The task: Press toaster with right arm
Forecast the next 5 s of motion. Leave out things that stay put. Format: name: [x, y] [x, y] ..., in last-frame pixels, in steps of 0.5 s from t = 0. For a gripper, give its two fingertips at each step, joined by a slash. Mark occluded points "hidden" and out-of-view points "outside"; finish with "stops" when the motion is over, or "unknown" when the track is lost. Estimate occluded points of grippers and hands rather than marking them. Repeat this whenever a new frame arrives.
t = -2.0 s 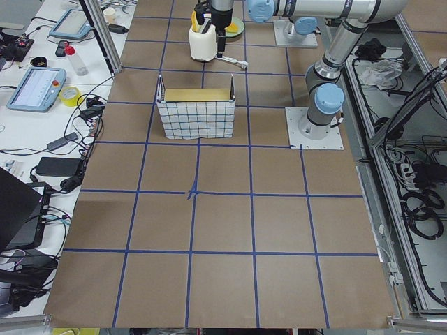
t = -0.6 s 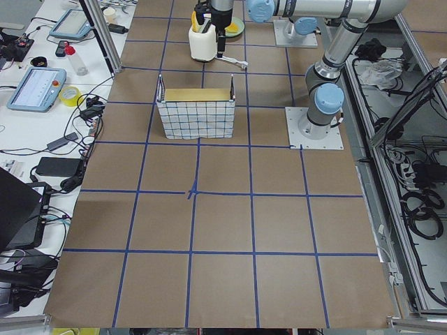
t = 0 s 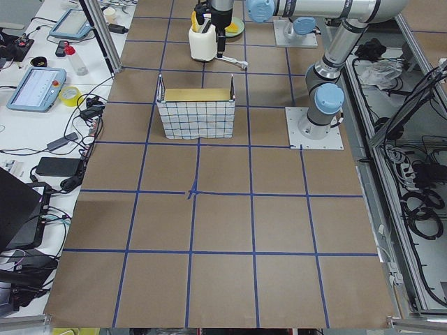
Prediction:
robot's right gripper: outside outside outside [208, 4]/[208, 4] [210, 7]/[210, 7] [209, 8]/[209, 8] [211, 10]/[211, 10] [212, 13]/[212, 13] [211, 14]/[211, 14] stops

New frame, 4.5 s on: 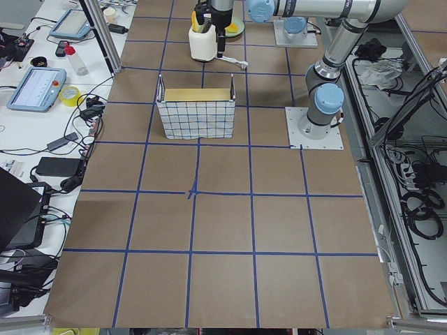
robot's right gripper: [210, 14]/[210, 14] [210, 16]/[210, 16] [211, 18]/[211, 18] [211, 19]/[211, 19] [211, 20]/[211, 20] [212, 23]/[212, 23] [212, 24]/[212, 24] [211, 18]/[211, 18] [209, 5]/[209, 5] outside outside

